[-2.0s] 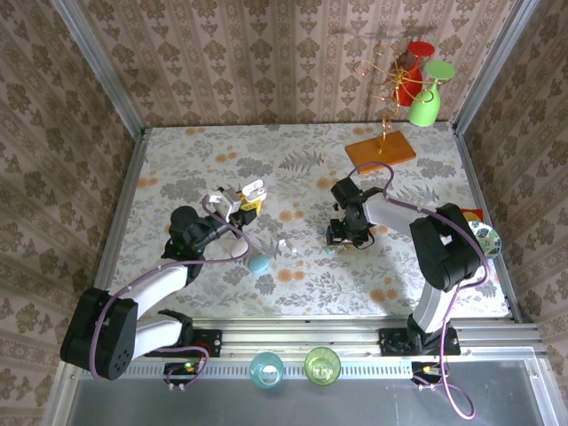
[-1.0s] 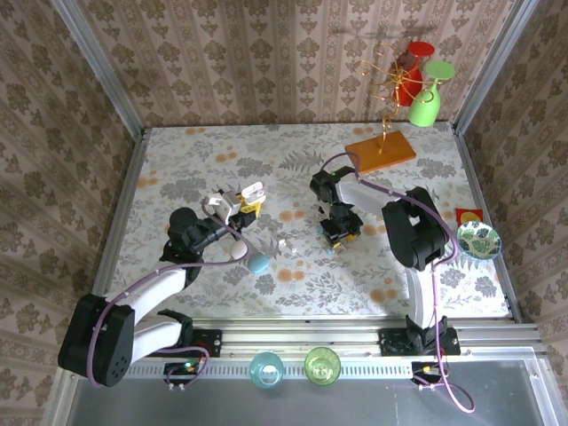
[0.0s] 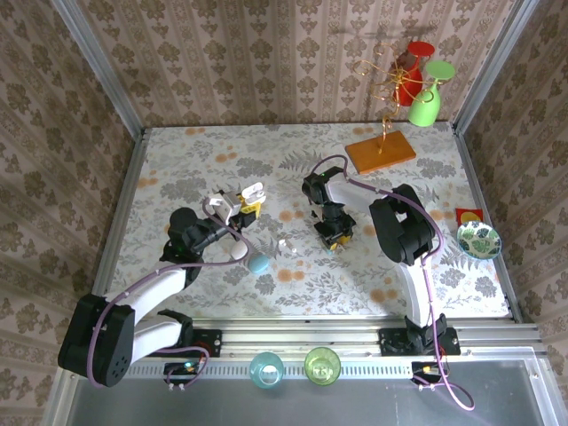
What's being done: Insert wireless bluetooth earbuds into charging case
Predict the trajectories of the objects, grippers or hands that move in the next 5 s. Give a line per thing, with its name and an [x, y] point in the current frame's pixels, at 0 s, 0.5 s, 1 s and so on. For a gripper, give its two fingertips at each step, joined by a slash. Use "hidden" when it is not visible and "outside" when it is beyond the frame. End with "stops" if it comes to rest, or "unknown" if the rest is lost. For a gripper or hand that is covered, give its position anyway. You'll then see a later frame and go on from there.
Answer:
white charging case: [254, 193] [254, 193] [254, 193] [254, 193] [255, 194] [255, 194] [255, 194] [255, 194] [258, 196] [267, 199] [274, 200]
left gripper: [246, 193]/[261, 203] [246, 193]/[261, 203] [246, 193]/[261, 203] [246, 194]/[261, 204] [247, 195]/[262, 205] [247, 195]/[262, 205] [247, 195]/[262, 205] [247, 195]/[262, 205] [250, 196]/[265, 206] [259, 199]/[273, 209] [266, 199]/[280, 210]
right gripper: [333, 249]/[349, 240] [335, 253]/[351, 242] [335, 253]/[349, 243] [336, 251]/[346, 244] [336, 249]/[343, 244] [332, 246]/[339, 242] [330, 245]/[338, 241] [333, 245]/[340, 241] [331, 237]/[337, 234] [316, 223]/[321, 220] [296, 212]/[300, 208]

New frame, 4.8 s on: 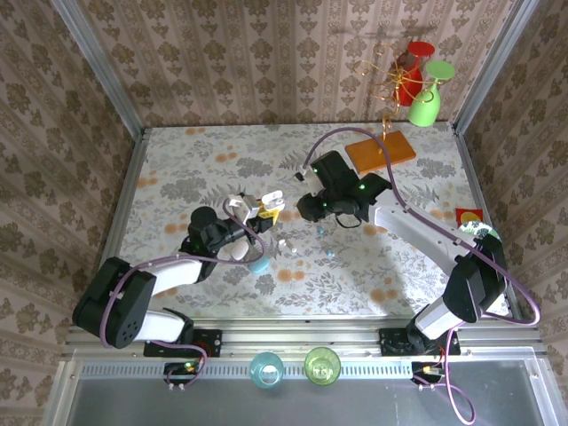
white charging case: [273, 201] [274, 199] [274, 198] [273, 196] [271, 194] [271, 190] [271, 184] stops
left gripper: [265, 200]/[280, 210] [267, 199]/[281, 209] [268, 198]/[283, 209] [267, 197]/[283, 207] [266, 195]/[282, 206] [265, 192]/[281, 202] [265, 187]/[279, 196] stops
right gripper: [303, 215]/[306, 211] [286, 207]/[290, 203] [270, 199]/[273, 195] [266, 197]/[270, 194] [265, 197]/[268, 193] [266, 195]/[269, 192] [268, 191]/[270, 188] stops

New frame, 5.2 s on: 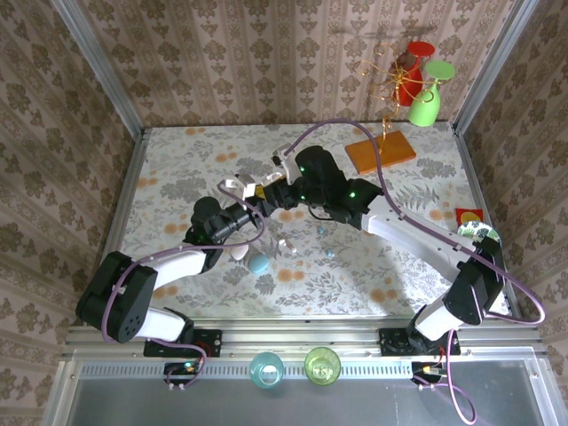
white charging case: [271, 180] [271, 180] [271, 180] [271, 182] [271, 185] [272, 189] [273, 191] stops
left gripper: [264, 184]/[278, 193] [264, 184]/[278, 193] [264, 184]/[278, 193] [264, 185]/[279, 194] [265, 187]/[280, 197] [266, 189]/[281, 199] stops
right gripper: [264, 190]/[267, 186] [264, 190]/[266, 186] [265, 190]/[268, 186] [268, 190]/[271, 186] [269, 190]/[272, 186] [268, 193]/[270, 189] [267, 195]/[270, 191] [268, 195]/[270, 192] [268, 196]/[271, 193] [278, 193]/[280, 190] [285, 191]/[287, 187]

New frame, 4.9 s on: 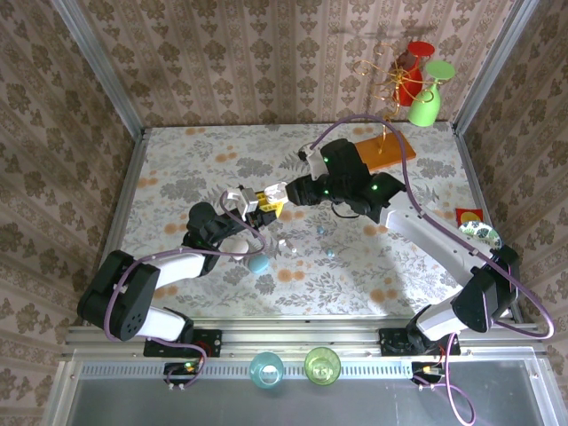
right gripper: [286, 191]/[288, 187] [284, 192]/[286, 188] [281, 192]/[283, 188] [276, 192]/[277, 188] [271, 193]/[273, 190] [272, 195]/[274, 192] [275, 192]/[276, 189] [273, 188]/[275, 184] [272, 186]/[274, 181] [275, 190]/[279, 184] [279, 195]/[283, 188]

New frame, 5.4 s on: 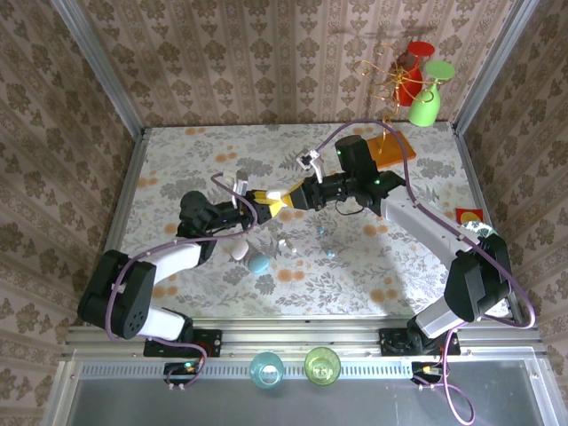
white charging case: [276, 194] [289, 186] [298, 182] stops
round blue charging case: [258, 263] [258, 263] [258, 263] [258, 263] [258, 263] [258, 263] hidden [286, 228] [295, 226] stops
left gripper: [269, 191]/[283, 202] [258, 192]/[280, 214] [255, 201]/[280, 230] [255, 225]/[280, 251] [248, 247]/[274, 265] [246, 254]/[268, 272] [249, 256]/[267, 270] [272, 228]/[285, 241] [288, 219]/[299, 233] stops
right gripper: [281, 199]/[287, 191] [292, 189]/[295, 182] [305, 186]/[301, 177] [321, 191]/[308, 179] [329, 192]/[314, 182] [329, 193]/[315, 184] [334, 197]/[319, 186] [333, 209]/[321, 199] [317, 222]/[312, 212] [308, 228]/[307, 219] [304, 227]/[303, 219]

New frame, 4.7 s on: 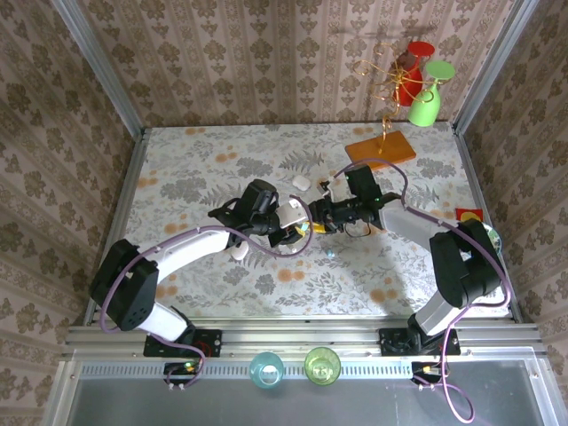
round blue charging case: [300, 225] [298, 223] [296, 198] [291, 182] [287, 178] [283, 175] [283, 176] [284, 180] [283, 188] [282, 193] [281, 194]
left gripper: [293, 219]/[304, 233] [291, 217]/[302, 232] [280, 188]/[297, 215] [279, 178]/[296, 204] [276, 171]/[294, 196] [274, 166]/[292, 189] [274, 167]/[290, 187] [275, 171]/[291, 190] [273, 180]/[289, 198] [272, 186]/[287, 203] [271, 188]/[286, 204]
right gripper: [307, 229]/[306, 220] [303, 225]/[301, 218] [305, 203]/[300, 192] [301, 188]/[297, 177] [297, 186]/[294, 173] [294, 184]/[291, 170] [293, 185]/[290, 170] [294, 190]/[291, 168] [293, 197]/[297, 176] [291, 200]/[300, 181] [289, 199]/[299, 180]

